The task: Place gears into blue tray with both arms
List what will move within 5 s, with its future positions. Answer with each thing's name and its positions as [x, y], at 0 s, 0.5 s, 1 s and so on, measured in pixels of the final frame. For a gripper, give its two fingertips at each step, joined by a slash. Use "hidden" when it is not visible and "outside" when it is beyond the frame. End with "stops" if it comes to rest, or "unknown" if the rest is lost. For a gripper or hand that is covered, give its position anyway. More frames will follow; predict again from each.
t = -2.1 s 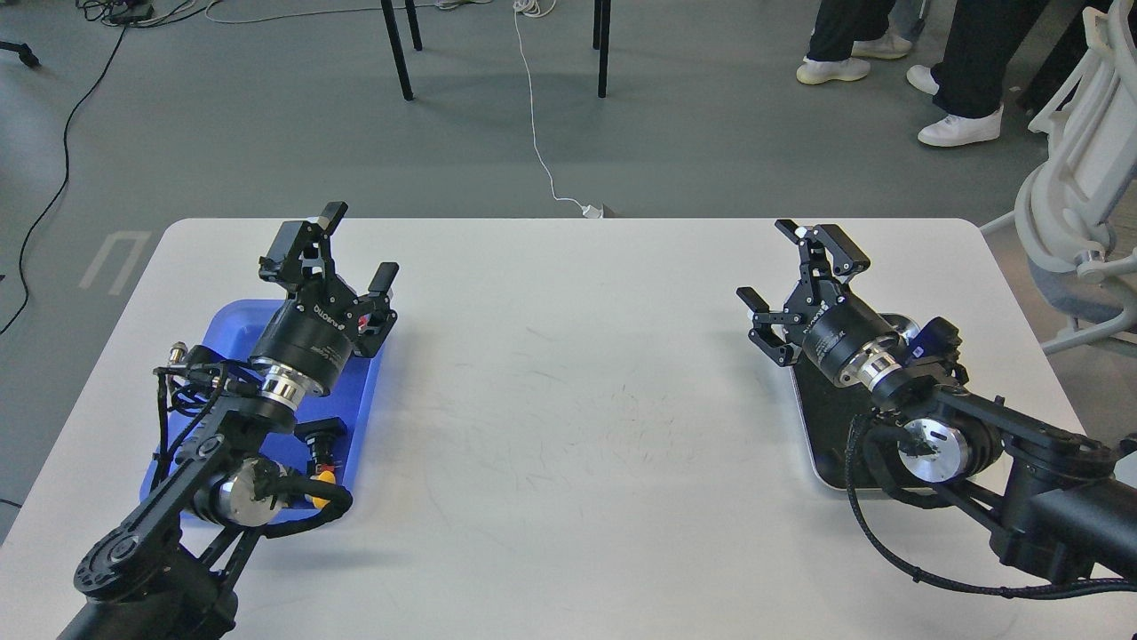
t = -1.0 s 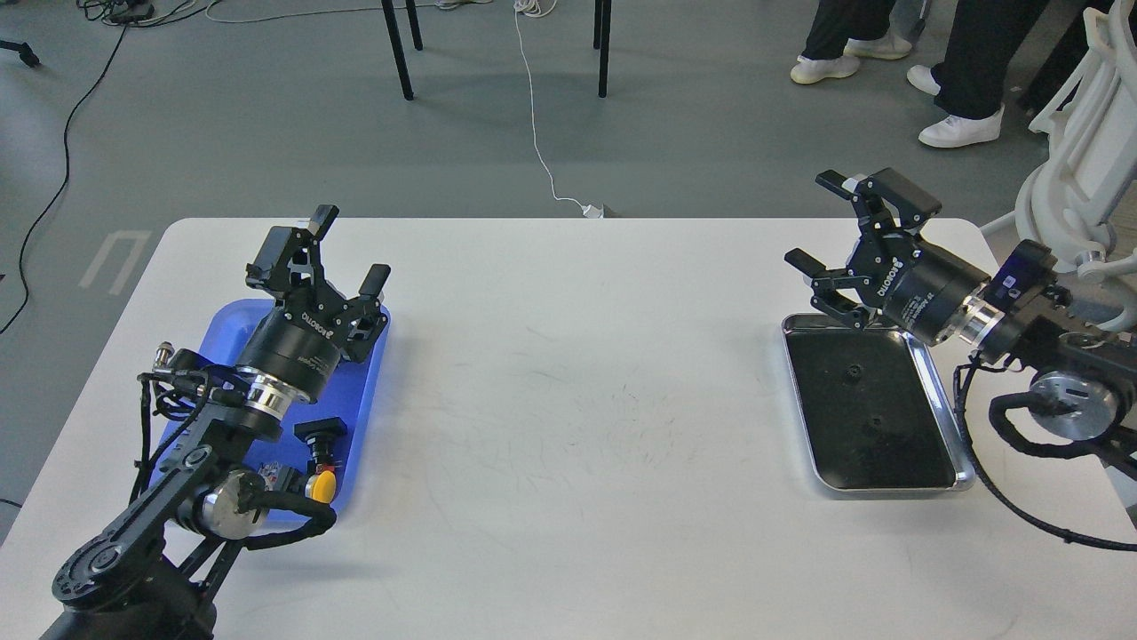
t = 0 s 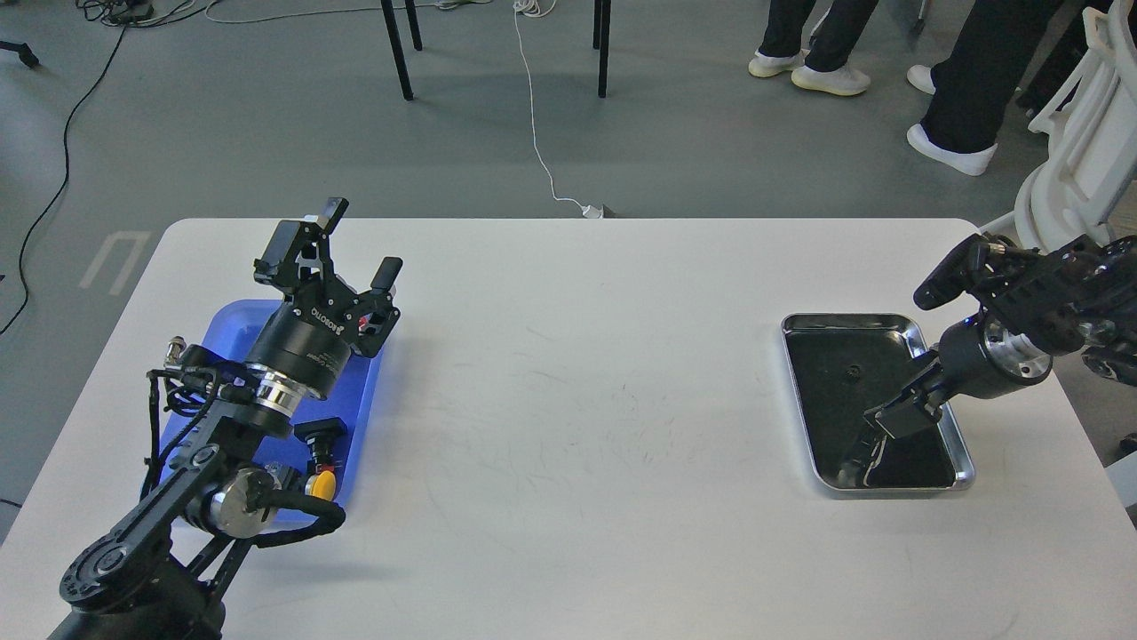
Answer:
small black gear: [874, 423] [874, 423] [874, 423] [874, 423] [874, 423] [851, 405] [733, 359] [620, 398] [588, 424] stops
robot's right gripper: [874, 422]/[912, 378] [867, 428]/[892, 395] [863, 431]/[884, 404] [866, 434]/[885, 409] [872, 435]/[880, 425] [864, 414]/[872, 404] [727, 354]/[735, 344] [602, 418]/[609, 406] [591, 428]/[597, 415] [590, 436]/[597, 421] [583, 448]/[603, 409]

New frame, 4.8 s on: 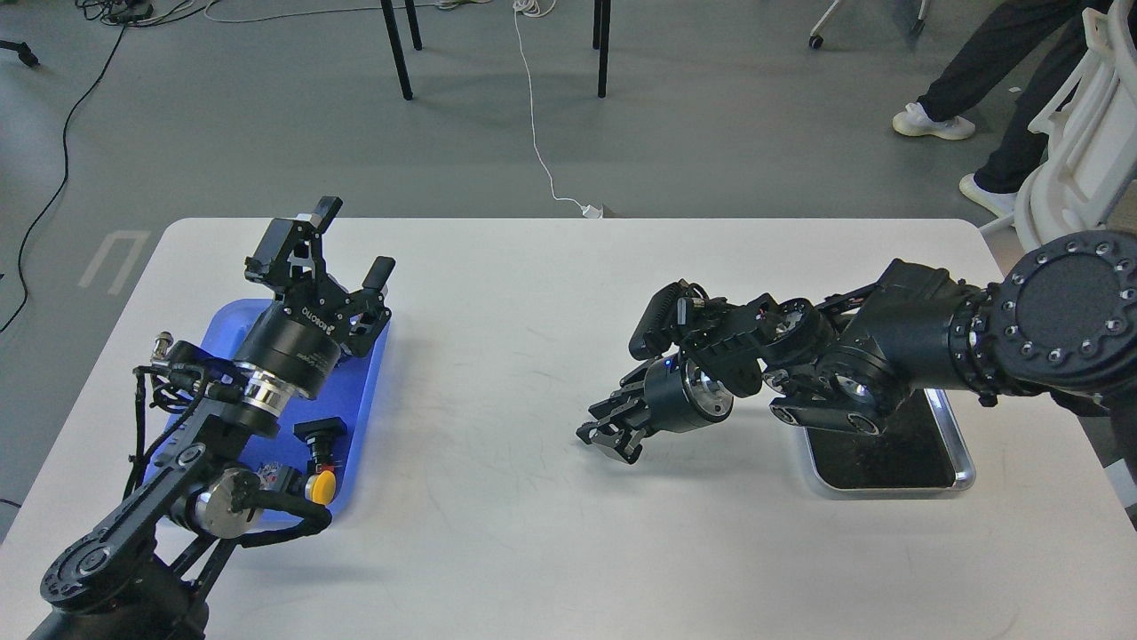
small black gear: [585, 430] [585, 430] [585, 430] [585, 430] [585, 430] [585, 430] [585, 430] [585, 430] [477, 364] [325, 370] [258, 382]
robot's left gripper: [332, 203]/[385, 258] [328, 205]/[380, 260] [341, 202]/[389, 258] [534, 295]/[511, 309] [594, 423]/[564, 365] [605, 449]/[581, 398] [598, 452]/[582, 419] [596, 435]/[592, 428] [469, 351]/[466, 342] [290, 361]/[284, 353] [251, 387]/[241, 376]
robot's right gripper: [584, 444]/[600, 414] [577, 411]/[612, 365] [702, 202]/[714, 250] [867, 244]/[818, 304] [915, 293]/[864, 353] [911, 294]/[861, 353] [911, 295]/[861, 354] [911, 294]/[861, 353] [910, 292]/[859, 352] [885, 296]/[835, 355] [890, 296]/[841, 355]

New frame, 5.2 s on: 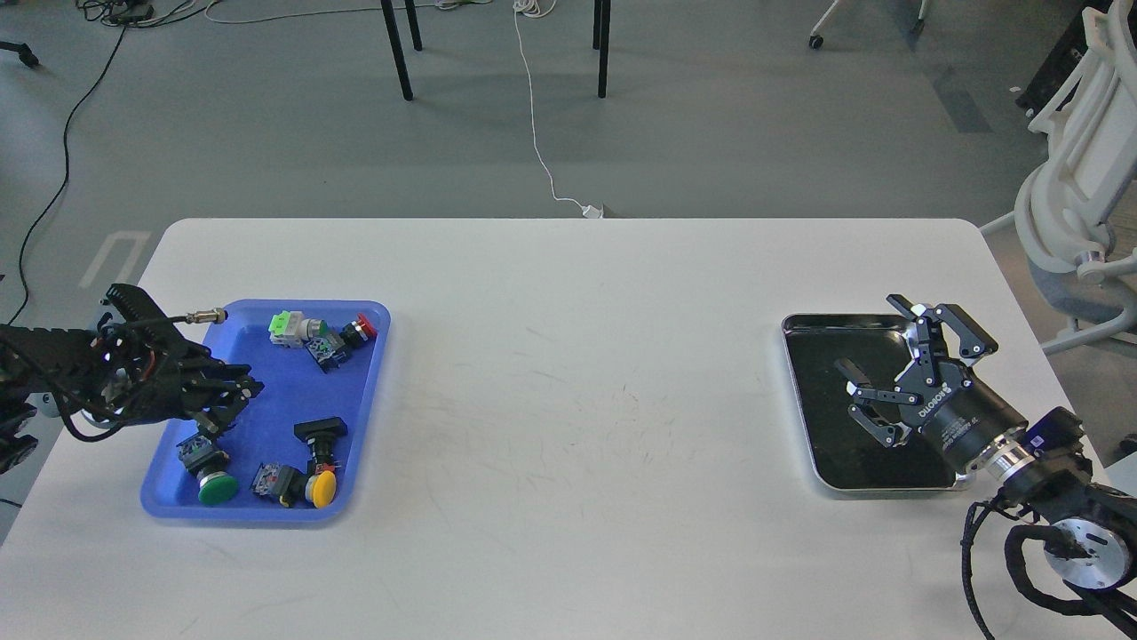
robot's left gripper: [262, 397]/[238, 369] [294, 349]/[251, 308] [377, 148]/[364, 191] [363, 159]/[402, 219] [383, 174]/[424, 234] [385, 177]/[427, 237] [387, 190]/[428, 249] stops
robot's right gripper: [890, 298]/[841, 357] [893, 297]/[844, 356] [909, 293]/[860, 354] [883, 269]/[865, 331] [871, 332]/[924, 329] [864, 359]/[913, 328] [846, 373]/[878, 349] [844, 383]/[875, 359] [831, 382]/[858, 362] [840, 379]/[853, 370] [842, 368]/[854, 358]

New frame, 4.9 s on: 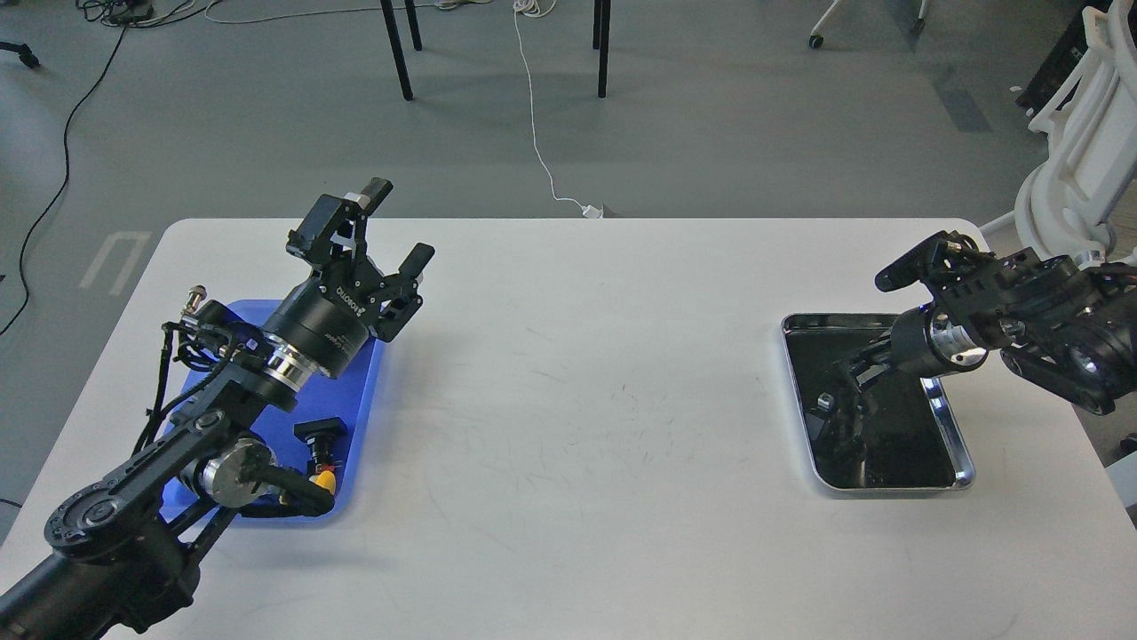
small black gear: [853, 372] [761, 315] [664, 351] [604, 411] [592, 423] stops
robot's left gripper: [382, 186]/[425, 245] [379, 184]/[422, 244] [362, 172]/[408, 232] [358, 174]/[404, 234] [358, 176]/[404, 236] [352, 171]/[401, 230] [425, 202]/[447, 254] [587, 410]/[550, 363] [602, 434]/[575, 380] [601, 443]/[583, 401] [612, 452]/[593, 411]
robot's right gripper: [840, 373]/[852, 364] [797, 303]/[810, 294] [600, 369]/[610, 357] [575, 416]/[584, 403] [567, 430]/[594, 395] [597, 287]/[643, 285] [821, 200]/[794, 262] [894, 260]/[842, 317] [897, 260]/[846, 318] [912, 258]/[861, 316] [910, 261]/[859, 320]

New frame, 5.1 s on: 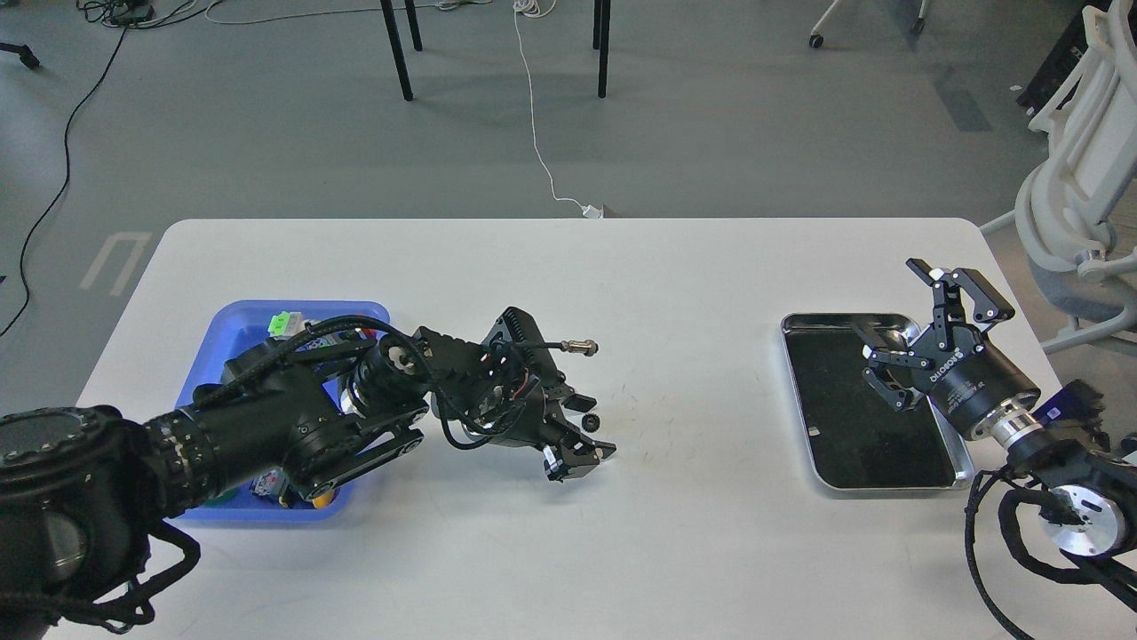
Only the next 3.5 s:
small black gear: [592, 423] [510, 391] [398, 347] [281, 343] [249, 358] stops
robot's left gripper: [611, 447]/[595, 414] [603, 425]/[600, 420] [494, 304]/[491, 298] [282, 351]/[277, 346] [259, 357]/[254, 353] [253, 354]/[242, 347] [260, 360]/[218, 332] [313, 230]/[266, 225]

